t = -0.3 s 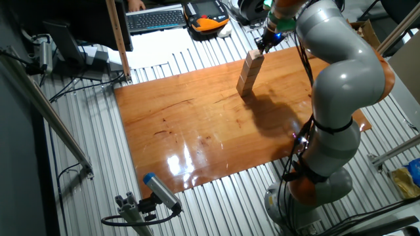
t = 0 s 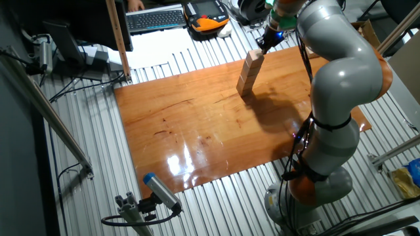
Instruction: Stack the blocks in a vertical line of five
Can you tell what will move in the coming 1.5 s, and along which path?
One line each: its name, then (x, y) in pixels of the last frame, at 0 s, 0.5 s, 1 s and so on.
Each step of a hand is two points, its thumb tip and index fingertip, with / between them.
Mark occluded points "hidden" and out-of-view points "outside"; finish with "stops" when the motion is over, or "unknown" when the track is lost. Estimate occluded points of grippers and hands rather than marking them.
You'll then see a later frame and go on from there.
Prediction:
human hand: (144, 9)/(138, 12) (131, 9)/(127, 11) outside outside

